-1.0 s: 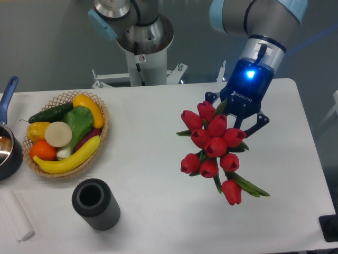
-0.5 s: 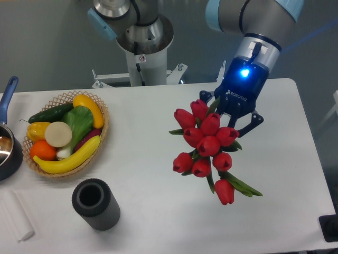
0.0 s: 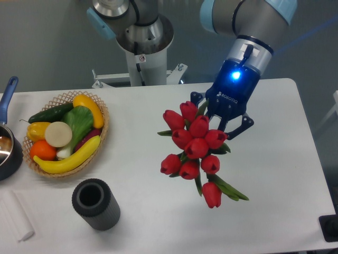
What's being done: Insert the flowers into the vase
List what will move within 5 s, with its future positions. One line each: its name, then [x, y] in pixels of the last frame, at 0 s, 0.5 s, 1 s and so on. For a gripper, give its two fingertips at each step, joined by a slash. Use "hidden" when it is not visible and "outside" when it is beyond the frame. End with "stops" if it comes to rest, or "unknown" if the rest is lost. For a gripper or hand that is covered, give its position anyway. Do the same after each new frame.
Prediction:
red tulip bouquet: [196, 149] [168, 158] [117, 157] [79, 144] [65, 140] [57, 160] [55, 168] [63, 179] [69, 188] [73, 196] [76, 199]
gripper: [208, 154]/[194, 147] [182, 162]/[169, 154] [137, 173]/[126, 162] [92, 159]/[83, 146] [78, 159]/[71, 145] [72, 183]/[67, 168] [68, 183]/[62, 168] [76, 192]/[71, 178] [82, 194]/[76, 181] [87, 202]/[81, 190] [93, 209]/[85, 192]

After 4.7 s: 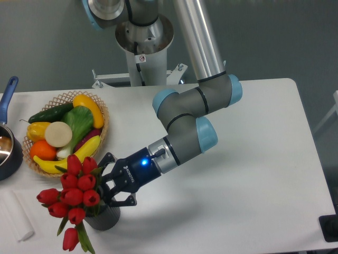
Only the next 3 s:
red tulip bouquet: [76, 199] [77, 199] [78, 199] [79, 199] [79, 199] [79, 198] [79, 187]
dark gray ribbed vase: [96, 204] [96, 204] [96, 204] [96, 204] [96, 204] [96, 203] [98, 194]
gripper: [90, 206]/[84, 193] [98, 213]/[85, 186] [105, 212]/[89, 179] [124, 209]/[105, 180] [156, 190]/[133, 166] [191, 157]/[163, 140] [208, 141]/[180, 126]

